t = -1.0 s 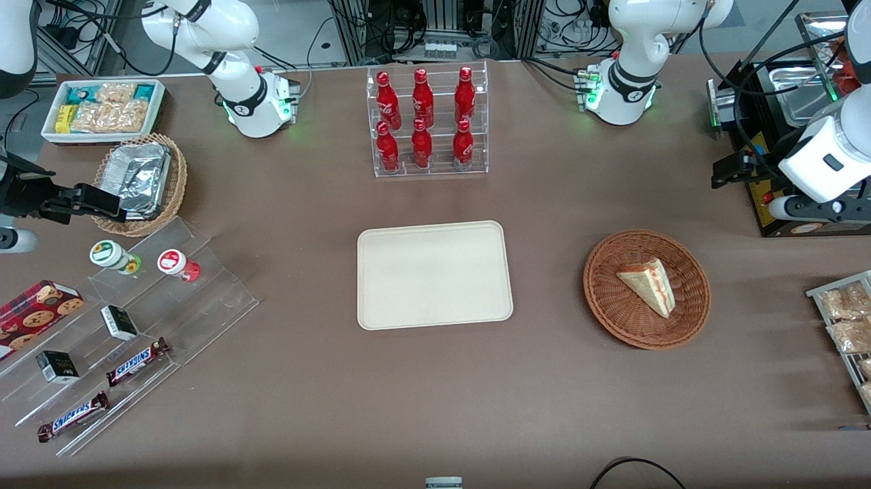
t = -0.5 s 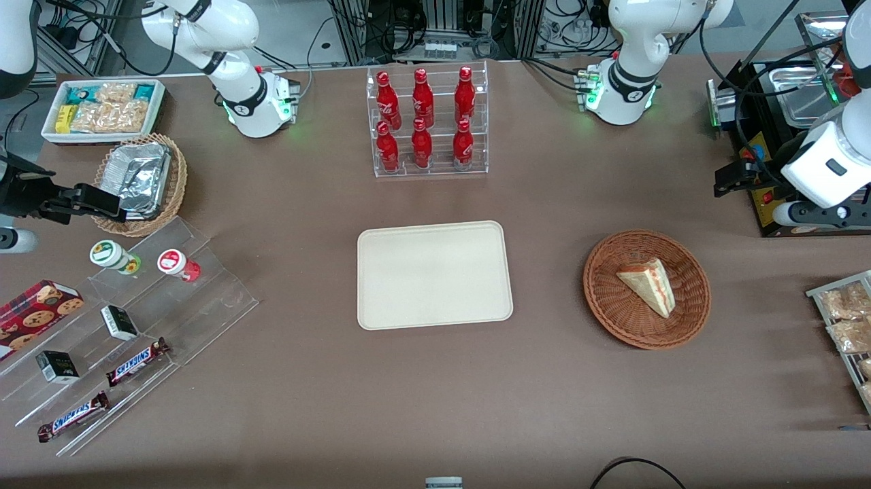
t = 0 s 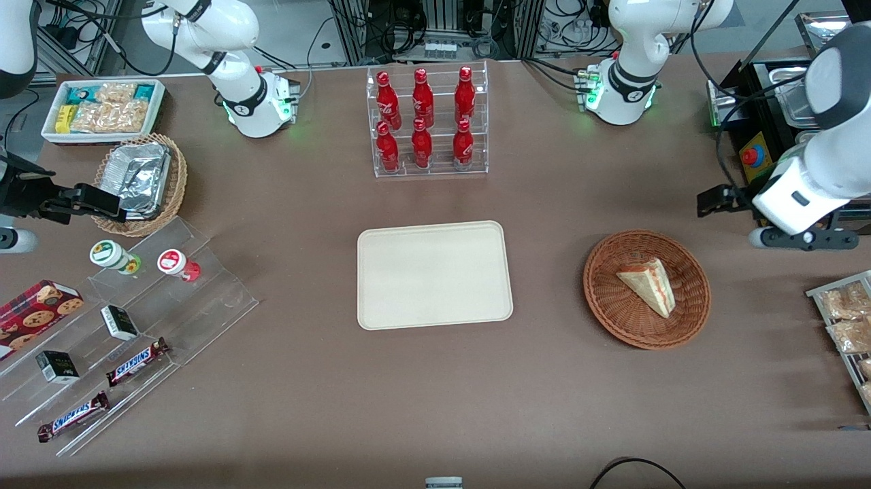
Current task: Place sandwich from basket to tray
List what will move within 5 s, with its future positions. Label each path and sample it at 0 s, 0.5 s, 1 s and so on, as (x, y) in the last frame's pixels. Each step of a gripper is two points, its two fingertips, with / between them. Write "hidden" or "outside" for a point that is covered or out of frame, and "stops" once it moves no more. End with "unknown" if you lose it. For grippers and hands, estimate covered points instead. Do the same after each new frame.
triangular sandwich: (649, 285) (649, 285) (649, 285) (649, 285) (649, 285) (649, 285) (651, 283) (652, 279) (654, 275) (625, 277) (564, 276)
gripper: (701, 212)/(752, 214) (678, 238)/(723, 235) (666, 252)/(708, 245) (657, 268)/(691, 250) (653, 274)/(681, 252) (647, 282)/(672, 258) (640, 286)/(665, 263) (640, 283)/(654, 270) (650, 266)/(657, 260) (624, 263)/(629, 261) (562, 257)/(568, 255)

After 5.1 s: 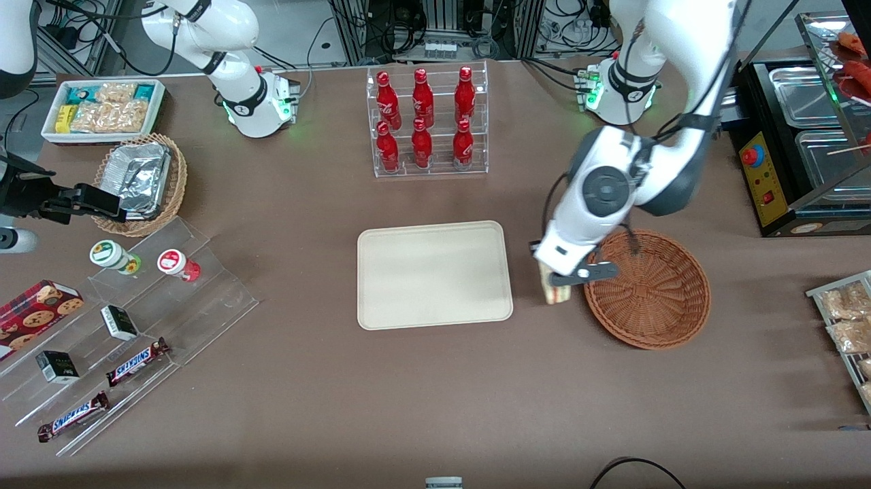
triangular sandwich: (554, 276) (491, 276) (467, 277) (443, 278) (434, 278) stops
gripper: (551, 256)/(558, 255) (490, 255)/(496, 255) (455, 264)/(462, 263) (437, 269)/(443, 268) (434, 267)/(440, 266) (423, 265)/(441, 262) (414, 266)/(452, 261) (447, 267)/(491, 263) (529, 275)/(576, 274) (610, 265)/(658, 268) (657, 239)/(707, 240)

